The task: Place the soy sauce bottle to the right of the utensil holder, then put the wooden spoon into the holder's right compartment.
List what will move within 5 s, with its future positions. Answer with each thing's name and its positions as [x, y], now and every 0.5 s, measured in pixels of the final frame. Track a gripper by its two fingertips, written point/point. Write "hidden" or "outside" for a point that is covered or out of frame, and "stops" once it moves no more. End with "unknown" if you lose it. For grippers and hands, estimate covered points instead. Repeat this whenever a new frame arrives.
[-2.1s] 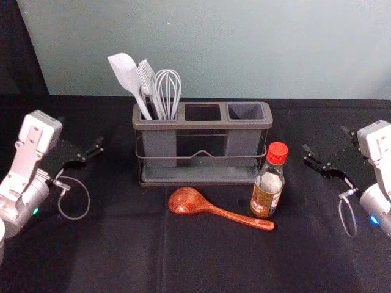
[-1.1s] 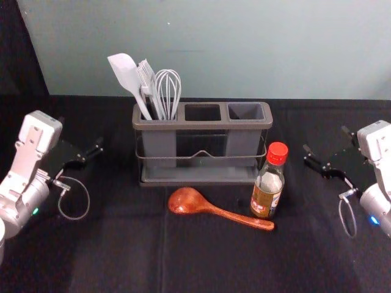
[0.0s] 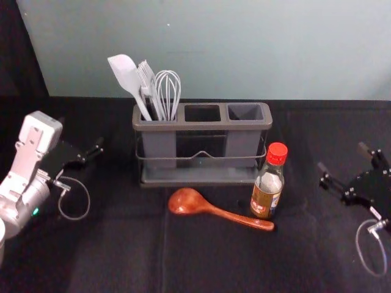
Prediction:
soy sauce bottle with red cap: [269, 182] [269, 182] [269, 182] [269, 182] [274, 179] [281, 171] [289, 160] [296, 150] [290, 145] stops
robot's right gripper: [319, 167]/[358, 147] [289, 179]/[323, 155] [259, 170]/[292, 145] [255, 163]/[280, 144] [265, 157]/[278, 148] [289, 145]/[303, 136] [302, 132]/[316, 124] [295, 124]/[308, 117] [288, 120]/[300, 113] [286, 119]/[299, 112] [284, 119]/[312, 104]

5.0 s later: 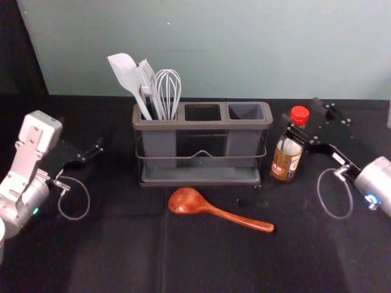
robot's right gripper: [284, 119]/[312, 104] [289, 140]/[322, 115] [263, 194]/[285, 157] [241, 214]/[256, 178] [212, 222]/[227, 187] [199, 221]/[213, 187] [189, 220]/[203, 187] [183, 219]/[196, 186] [179, 219]/[193, 187] [177, 221]/[191, 188] [176, 222]/[190, 190]

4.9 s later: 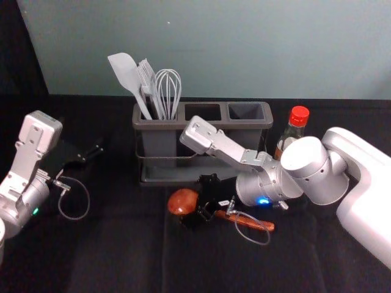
wooden spoon: [213, 211] [213, 211] [214, 210] [217, 197] [230, 174] [247, 146] [259, 119] [261, 101] [260, 74] [252, 51] [247, 40]
robot's right gripper: [176, 222]/[190, 190] [176, 222]/[190, 190] [178, 218]/[189, 191] [179, 204]/[192, 175] [191, 176]/[208, 147] [216, 132]/[239, 108] [234, 98]/[260, 79] [237, 80]/[265, 63] [239, 50]/[269, 35] [232, 24]/[262, 12] [226, 14]/[256, 3]

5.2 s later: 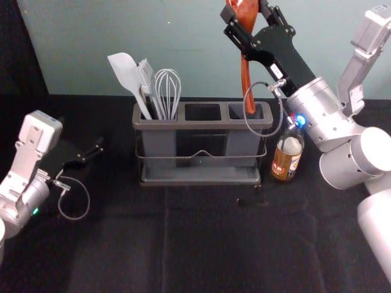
wooden spoon: [246, 37] [239, 36] [234, 44] [234, 52] [235, 62] [237, 74] [239, 85] [240, 97] [238, 108] [235, 109] [235, 109]
robot's right gripper: [225, 12]/[255, 2] [219, 12]/[250, 2] [213, 21]/[243, 11] [214, 27]/[244, 17] [215, 38]/[245, 28] [220, 49]/[249, 40] [220, 65]/[248, 56] [223, 70]/[253, 61] [227, 68]/[261, 59] [241, 85]/[277, 73] [265, 105]/[301, 89]

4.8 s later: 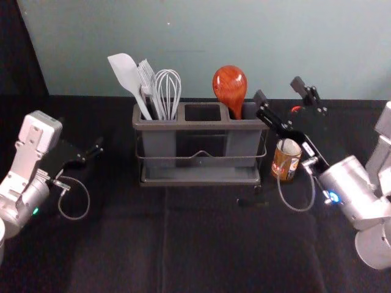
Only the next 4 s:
robot's right gripper: [256, 96]/[292, 82] [268, 132]/[305, 112] [285, 158]/[325, 138] [330, 145]/[374, 131] [319, 137]/[357, 120] [310, 130]/[346, 113] stops

